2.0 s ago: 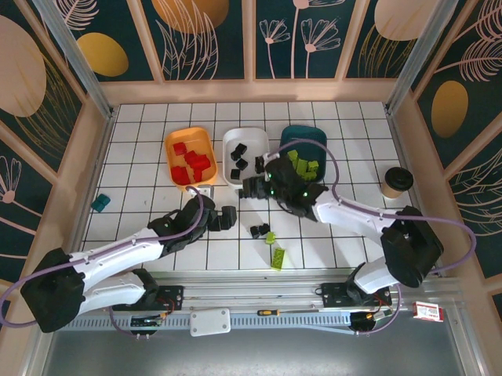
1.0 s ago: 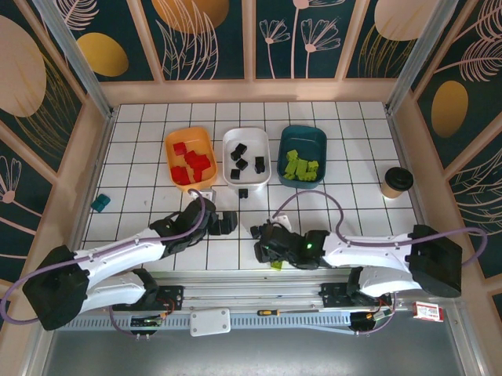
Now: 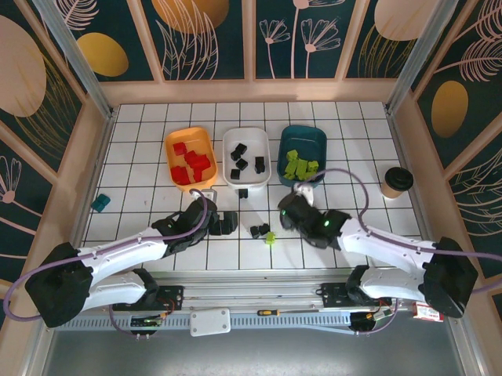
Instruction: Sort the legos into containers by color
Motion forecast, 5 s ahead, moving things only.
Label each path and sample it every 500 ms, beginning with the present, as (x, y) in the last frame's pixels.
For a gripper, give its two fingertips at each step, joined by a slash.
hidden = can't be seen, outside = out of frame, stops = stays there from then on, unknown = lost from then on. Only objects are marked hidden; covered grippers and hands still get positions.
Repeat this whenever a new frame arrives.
black lego brick: (255, 232) (255, 232) (255, 232) hidden hidden hidden hidden hidden hidden (247, 174) (247, 174)
robot's left gripper: (207, 215)/(233, 214) (209, 215)/(235, 214) (225, 215)/(250, 217) (244, 219)/(261, 222) (240, 226)/(255, 229) (220, 222)/(241, 224) (195, 206)/(222, 203) (192, 206)/(220, 203) (194, 210)/(222, 208) (207, 215)/(234, 216) (244, 223)/(266, 231)
robot's right gripper: (284, 209)/(292, 210) (295, 143)/(305, 148) (284, 140)/(303, 147) (289, 157)/(308, 164) (285, 165)/(304, 172) (250, 201)/(269, 200) (233, 226)/(249, 222) (236, 224)/(240, 223) (238, 152)/(243, 152) (235, 152)/(251, 153) (269, 167)/(285, 171)

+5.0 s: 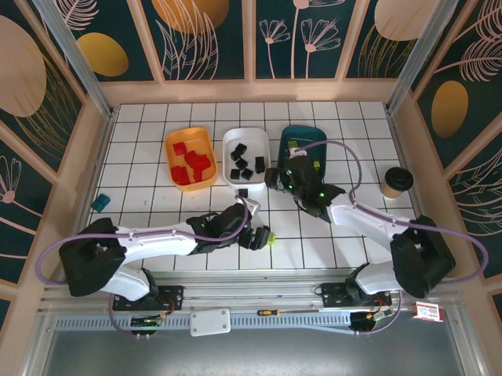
small lime green lego brick: (270, 238) hidden hidden hidden (265, 248) (265, 248) (265, 248) (265, 248) hidden hidden hidden
robot's left gripper: (245, 223)/(267, 231) (261, 219)/(280, 227) (258, 219)/(275, 227) (240, 218)/(259, 224) (241, 222)/(251, 225) (242, 199)/(247, 199) (245, 150)/(250, 150) (240, 150)/(256, 150) (220, 140)/(247, 136) (192, 192)/(217, 186) (187, 206)/(211, 198)
robot's right gripper: (270, 167)/(286, 171) (283, 171)/(299, 176) (286, 175)/(302, 180) (287, 173)/(303, 178) (288, 172)/(304, 178) (289, 178)/(305, 183) (289, 195)/(305, 199) (261, 239)/(279, 237) (258, 249)/(266, 247) (267, 202)/(272, 202) (302, 153)/(306, 155)

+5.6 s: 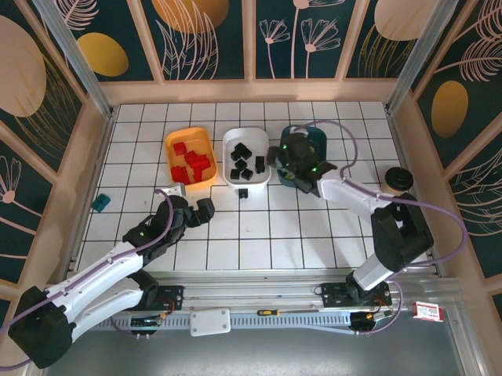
black lego brick: (246, 154) (245, 150) (247, 143) (248, 154) (249, 156) (249, 156) (249, 156) (249, 156) hidden hidden hidden
white plastic container: (246, 157) (244, 154) (245, 147) (243, 152) stops
robot's left gripper: (183, 208)/(207, 200) (180, 209)/(204, 201) (180, 210)/(204, 201) (180, 208)/(205, 199) (180, 208)/(205, 199) (180, 208)/(205, 199) (181, 209)/(206, 200) (182, 210)/(207, 201) (183, 210)/(208, 201) (176, 201)/(200, 191) (161, 189)/(184, 175)
robot's right gripper: (273, 148)/(290, 154) (235, 177)/(255, 179) (232, 182)/(251, 183) (231, 171)/(252, 172) (239, 200)/(259, 201) (237, 190)/(253, 191) (243, 191)/(248, 191) (246, 150)/(251, 151) (245, 141)/(253, 143) (250, 137)/(267, 141) (284, 164)/(309, 169)

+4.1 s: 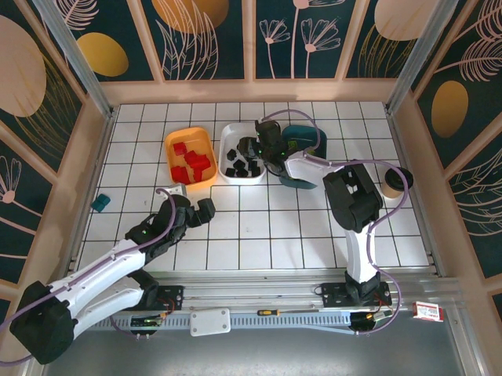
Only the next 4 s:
robot's left gripper: (183, 209)/(207, 200) (171, 194)/(196, 184) (157, 190)/(180, 175) (128, 185)/(154, 169) (129, 183)/(156, 172) (129, 177)/(157, 168) stops
robot's right gripper: (243, 139)/(256, 142) (255, 140)/(273, 143) (291, 166)/(316, 172) (307, 164)/(332, 173) (314, 164)/(340, 172) (331, 166)/(358, 176) (351, 173)/(376, 184) (349, 164)/(374, 174) (349, 164)/(374, 174)

